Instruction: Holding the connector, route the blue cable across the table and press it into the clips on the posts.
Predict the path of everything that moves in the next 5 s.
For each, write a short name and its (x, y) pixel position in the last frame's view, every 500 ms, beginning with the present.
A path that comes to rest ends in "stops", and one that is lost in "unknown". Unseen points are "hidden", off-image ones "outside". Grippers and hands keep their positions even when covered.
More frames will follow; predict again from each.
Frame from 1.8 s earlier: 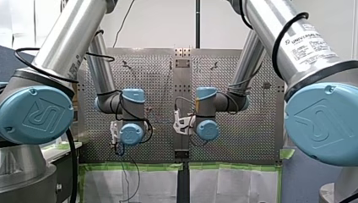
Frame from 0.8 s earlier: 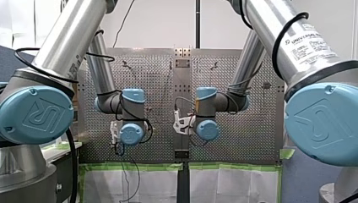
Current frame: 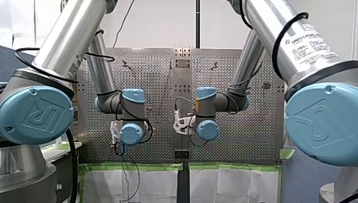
robot's left gripper: (146, 123) (146, 123) (146, 123) (146, 123) (146, 123) (146, 123) (146, 123) (146, 123) (141, 135) (141, 134) (141, 120)
robot's right gripper: (191, 121) (191, 121) (191, 121) (191, 121) (191, 121) (191, 121) (190, 126) (191, 132) (191, 132) (191, 131) (183, 110)

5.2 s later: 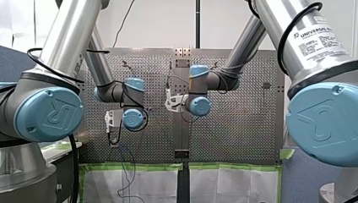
blue cable with connector: (135, 150) (133, 144) (131, 139) (129, 134) (127, 130) (125, 129) (122, 127) (119, 127) (118, 128) stops
robot's left gripper: (136, 116) (131, 107) (128, 92) (123, 76) (120, 64) (118, 61) (117, 60) (112, 61) (113, 62) (108, 61) (112, 65)
robot's right gripper: (180, 101) (177, 95) (170, 94) (166, 86) (164, 79) (160, 68) (156, 66) (155, 61) (153, 66) (153, 64) (155, 62)

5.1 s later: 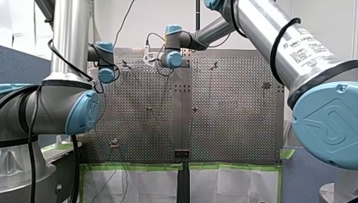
robot's left gripper: (111, 65) (112, 67) (112, 75) (111, 77) (111, 77) (107, 78) (108, 75) (112, 72) (112, 68) (119, 64) (125, 63)
robot's right gripper: (155, 62) (159, 62) (159, 61) (159, 56) (160, 52) (156, 60) (156, 63) (157, 65) stops

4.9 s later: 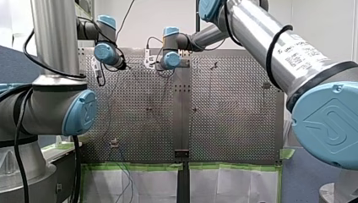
blue cable with connector: (123, 126) (123, 126) (123, 126) (123, 126) (123, 126) (122, 127) (121, 128) (123, 130) (125, 131) (126, 131) (124, 133)
robot's left gripper: (123, 63) (128, 58) (132, 62) (134, 63) (133, 62) (133, 63) (133, 73) (134, 87) (134, 95) (134, 108) (135, 109)
robot's right gripper: (158, 67) (158, 67) (159, 67) (159, 68) (159, 68) (158, 69) (160, 76) (161, 86) (162, 96) (163, 101) (163, 108)

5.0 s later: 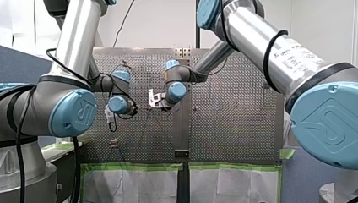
blue cable with connector: (124, 133) (127, 133) (126, 133) (127, 131) (132, 128) (132, 127) (131, 127) (132, 127) stops
robot's left gripper: (135, 109) (135, 109) (135, 108) (137, 107) (136, 106) (136, 109) (137, 109) (138, 109) (143, 105) (151, 103) (157, 106)
robot's right gripper: (163, 108) (165, 110) (169, 108) (173, 108) (177, 107) (179, 107) (181, 107) (182, 108) stops

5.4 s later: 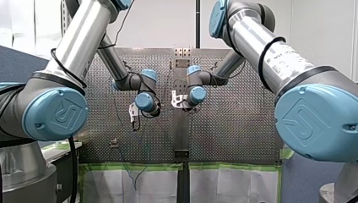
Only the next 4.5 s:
blue cable with connector: (136, 127) (135, 127) (136, 127) (137, 128) (137, 128) (136, 128) (137, 126) (138, 122) (138, 116) (139, 113)
robot's left gripper: (158, 110) (157, 110) (160, 109) (160, 112) (159, 111) (160, 111) (161, 110) (162, 99) (163, 85) (162, 69)
robot's right gripper: (184, 108) (184, 108) (184, 108) (184, 108) (184, 108) (185, 108) (185, 103) (186, 89) (190, 85) (191, 69)

